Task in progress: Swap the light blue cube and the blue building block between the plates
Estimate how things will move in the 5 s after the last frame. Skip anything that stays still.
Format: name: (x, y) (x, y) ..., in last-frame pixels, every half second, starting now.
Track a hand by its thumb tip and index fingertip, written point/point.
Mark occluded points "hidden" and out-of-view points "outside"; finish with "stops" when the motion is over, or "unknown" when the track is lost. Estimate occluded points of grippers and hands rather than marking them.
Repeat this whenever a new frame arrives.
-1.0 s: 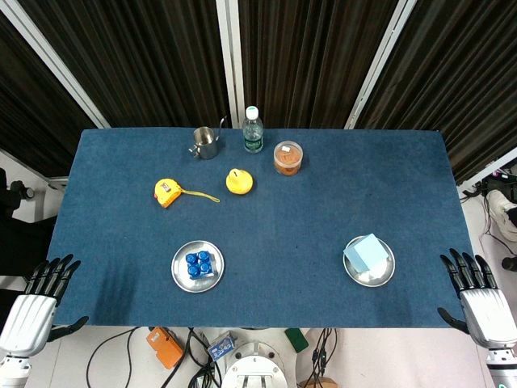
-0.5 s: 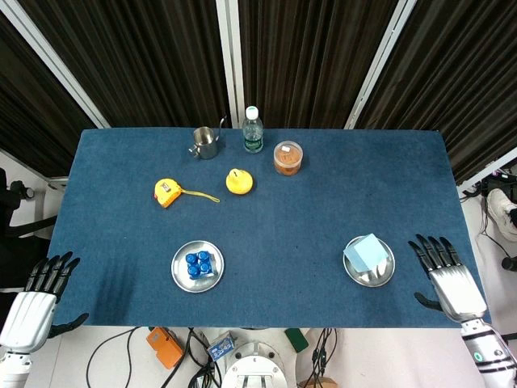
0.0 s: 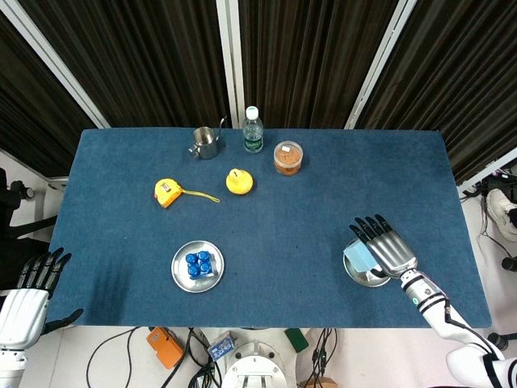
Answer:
light blue cube: (366, 254) (345, 243) (295, 238) (264, 232) stops
blue building block: (200, 264) (200, 264) (200, 264) (200, 264) (200, 264) (200, 264) (200, 264) (209, 266) (271, 293) (280, 290) (284, 289)
left robot hand: (82, 310)/(70, 254) (84, 310)/(73, 254) (82, 309)/(71, 253) (84, 309)/(73, 253) (121, 310)/(121, 257) (178, 303)/(186, 252) (202, 286)/(208, 242) (207, 284)/(217, 251) (273, 310)/(284, 278) (288, 292)/(301, 247) (280, 259)/(289, 208)
right robot hand: (372, 271)/(350, 226) (352, 261)/(334, 224) (298, 255)/(283, 223) (271, 246)/(256, 215) (339, 266)/(325, 223) (410, 299)/(402, 250) (431, 307)/(428, 257) (432, 306)/(430, 255) (435, 303)/(435, 251) (438, 302)/(439, 249) (439, 302)/(440, 249)

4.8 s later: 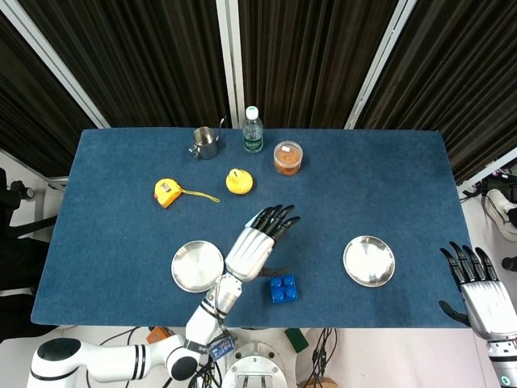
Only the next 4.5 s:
light blue cube: (263, 229) (263, 229) (264, 228) (237, 239) (208, 255) (200, 261) stops
blue building block: (284, 289) (284, 289) (284, 289) (284, 289) (284, 289) (284, 289) (284, 289) (284, 288) (309, 265) (352, 253)
left robot hand: (286, 270)/(300, 218) (271, 242)/(273, 192) (271, 243)/(271, 206) (243, 255)/(244, 222) (211, 275)/(214, 233) (185, 288)/(188, 236) (161, 294)/(159, 236) (150, 294)/(143, 236) (146, 292)/(136, 234) (143, 291)/(134, 234)
right robot hand: (439, 302)/(441, 249) (439, 302)/(439, 249) (440, 302)/(441, 248) (438, 303)/(439, 250) (434, 304)/(432, 252) (392, 305)/(377, 257) (328, 305)/(298, 263) (287, 306)/(260, 271) (307, 279)/(294, 252) (348, 267)/(338, 238)

